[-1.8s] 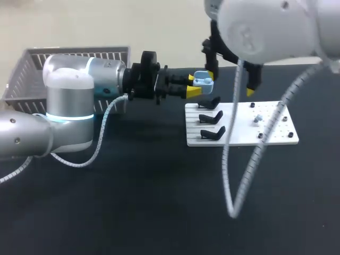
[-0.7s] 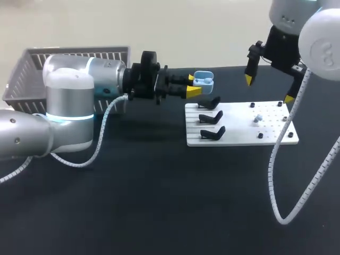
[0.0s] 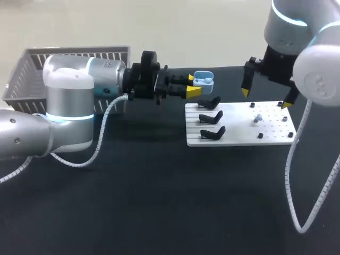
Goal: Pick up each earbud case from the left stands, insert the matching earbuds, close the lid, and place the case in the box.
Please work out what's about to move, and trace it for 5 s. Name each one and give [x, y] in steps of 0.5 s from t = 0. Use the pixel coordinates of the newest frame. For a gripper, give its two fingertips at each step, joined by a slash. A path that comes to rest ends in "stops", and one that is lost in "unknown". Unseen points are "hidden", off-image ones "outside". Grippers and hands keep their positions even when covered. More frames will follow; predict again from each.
light blue earbud: [258, 118] [258, 118] [258, 118] [258, 118] [258, 118] [258, 118] [258, 118] [259, 117] [260, 109] [261, 98] [256, 93]
robot's right gripper: [250, 96]/[283, 107] [258, 107]/[275, 112] [255, 111]/[269, 116] [253, 116]/[266, 121] [254, 118]/[267, 123] [255, 117]/[266, 121] [256, 119]/[265, 122] [258, 118]/[263, 120] [258, 110]/[264, 111] [258, 96]/[265, 97] [256, 97]/[263, 97]

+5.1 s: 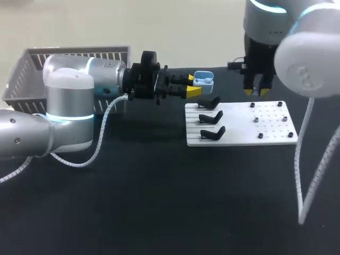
light blue earbud: [255, 92] [230, 82] [213, 75] [206, 72] [203, 72] [201, 73] [199, 74] [200, 75] [200, 76] stops
robot's right gripper: [253, 94]/[260, 94] [228, 84]/[235, 83] [211, 76]/[218, 74] [202, 73]/[209, 71] [202, 75]/[208, 73] [198, 74]/[204, 72] [197, 75]/[203, 74] [197, 77]/[203, 75] [198, 78]/[204, 76] stops

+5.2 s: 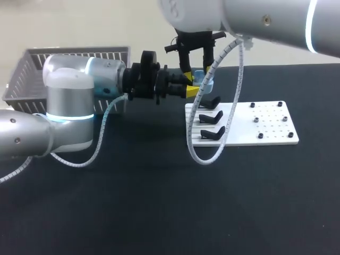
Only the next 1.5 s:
robot's right gripper: [193, 78]/[206, 75] [199, 64]/[234, 61] [213, 61]/[245, 68] [211, 73]/[245, 77]

